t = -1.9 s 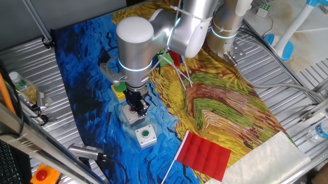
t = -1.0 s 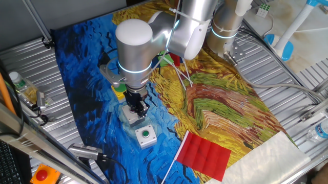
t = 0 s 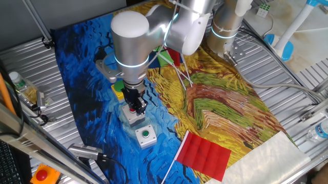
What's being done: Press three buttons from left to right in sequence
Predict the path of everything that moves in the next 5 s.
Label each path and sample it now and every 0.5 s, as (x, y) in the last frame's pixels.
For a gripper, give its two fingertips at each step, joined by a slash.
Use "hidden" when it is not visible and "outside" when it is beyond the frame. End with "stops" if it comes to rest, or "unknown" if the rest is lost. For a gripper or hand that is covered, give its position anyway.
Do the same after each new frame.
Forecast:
gripper: (139, 114)/(133, 109) (139, 114)/(132, 108) (144, 122)/(135, 113) (147, 125)/(138, 116) (148, 128)/(140, 118) (146, 131)/(139, 120) (145, 131)/(137, 121) (145, 134)/(137, 123) stops

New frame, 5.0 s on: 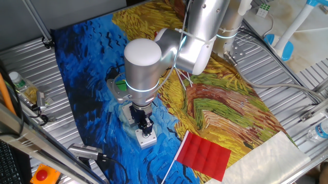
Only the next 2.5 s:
gripper: (146, 134)/(138, 124) (143, 133)/(136, 122) (141, 131)/(133, 121) (139, 128)/(132, 118) (137, 124)/(134, 120) (135, 120)/(135, 120)

